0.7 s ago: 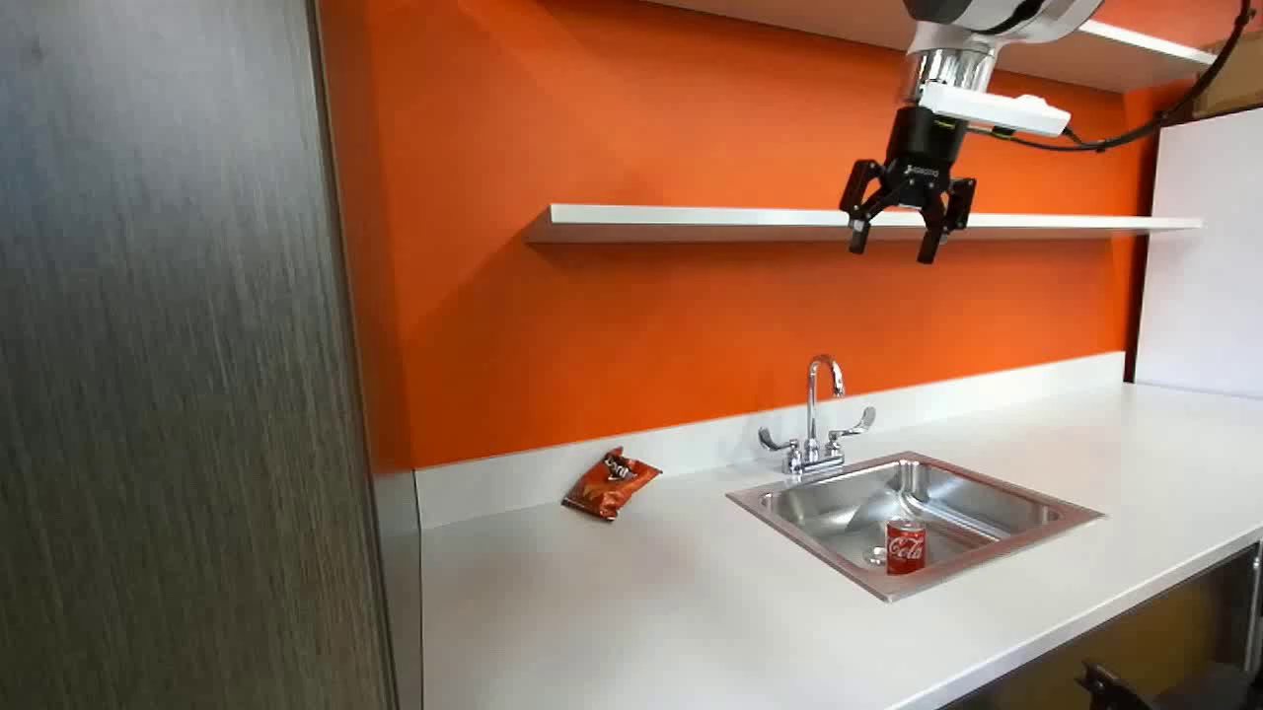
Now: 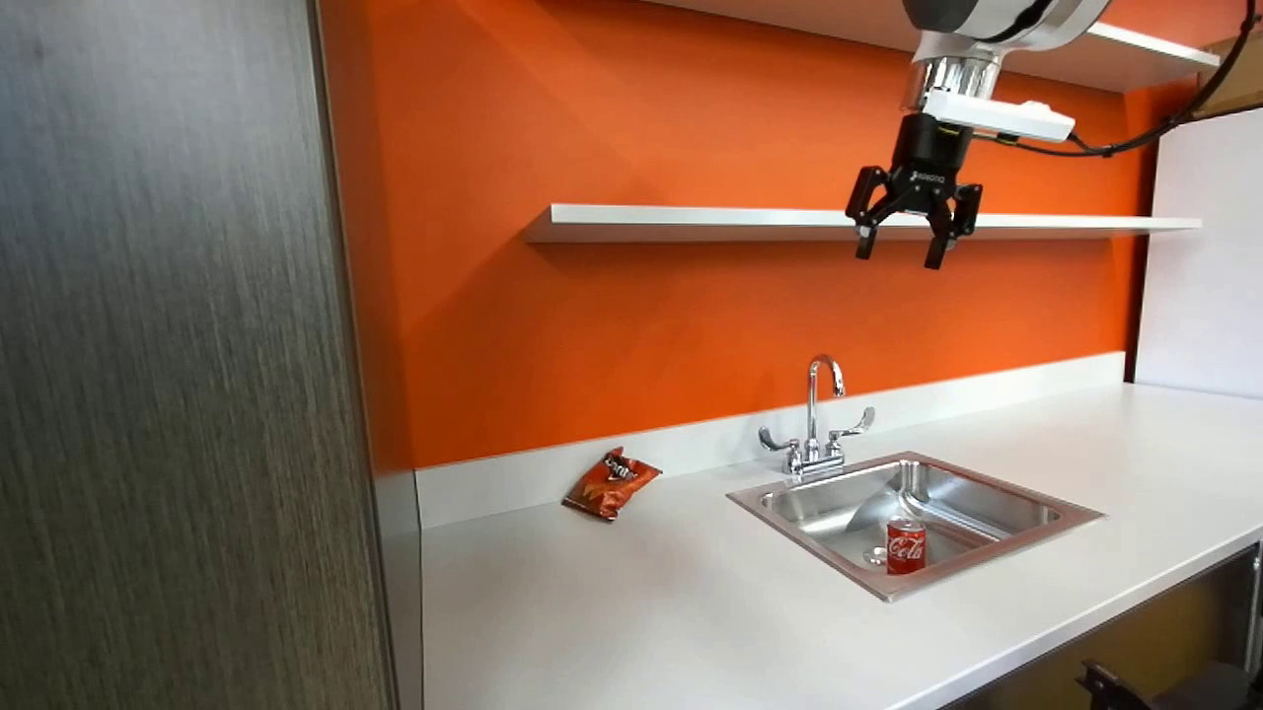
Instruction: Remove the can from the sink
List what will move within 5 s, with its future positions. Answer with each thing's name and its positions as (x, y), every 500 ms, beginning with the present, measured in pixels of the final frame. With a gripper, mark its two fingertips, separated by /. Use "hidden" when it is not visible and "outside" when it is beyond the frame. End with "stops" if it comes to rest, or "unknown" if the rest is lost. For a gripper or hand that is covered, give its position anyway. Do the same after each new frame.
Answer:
gripper: (929, 269)/(867, 261) (963, 299)/(900, 291) (982, 331)/(921, 324) (971, 370)/(913, 367) (970, 419)/(912, 415) (984, 455)/(926, 452) (983, 478)/(925, 474) (961, 493)/(906, 489) (939, 506)/(887, 502) (926, 515)/(876, 513) (926, 524)/(876, 524)

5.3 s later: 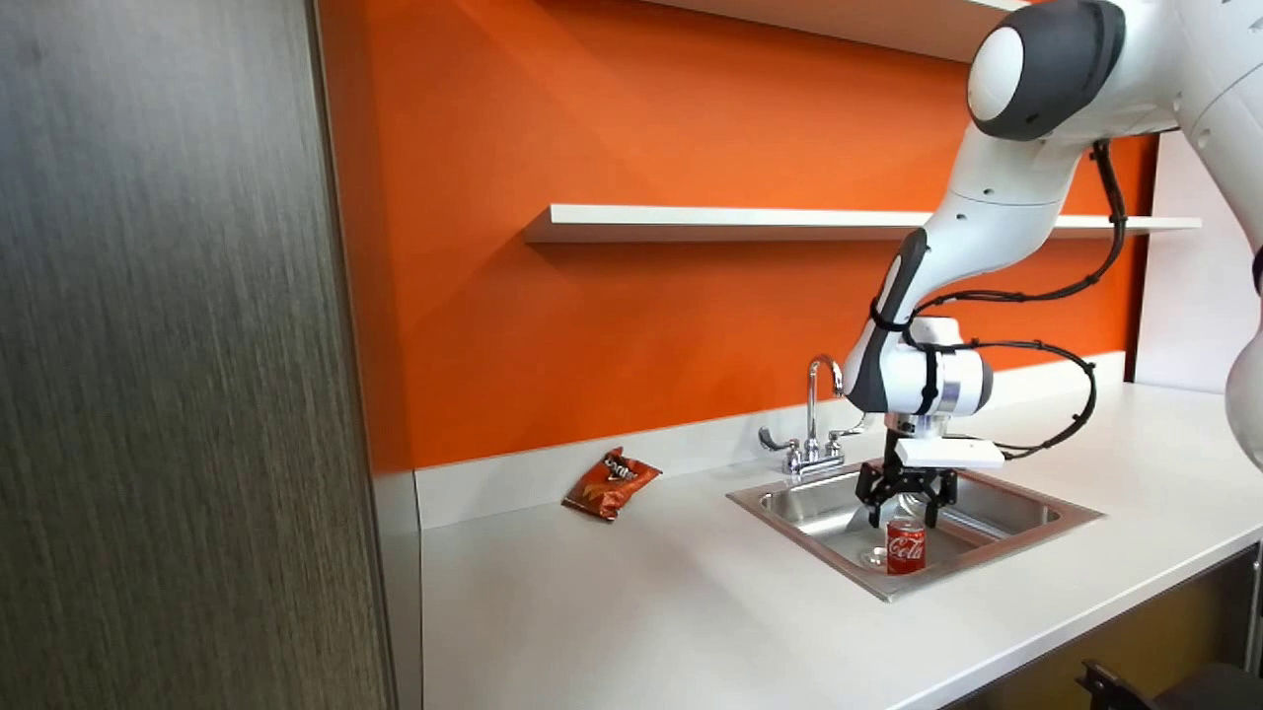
red Coca-Cola can: (906, 552) (906, 552) (906, 552) (906, 552) (900, 550) (880, 517) (859, 511) (838, 507) (817, 503) (812, 536) (817, 548)
gripper: (927, 526)/(877, 528) (931, 532)/(880, 535) (931, 535)/(880, 537) (925, 539)/(884, 541) (917, 539)/(883, 541) (898, 505)/(865, 507) (887, 486)/(853, 488) (866, 464)/(833, 466) (834, 484)/(802, 489) (825, 513)/(796, 522) (831, 523)/(804, 536)

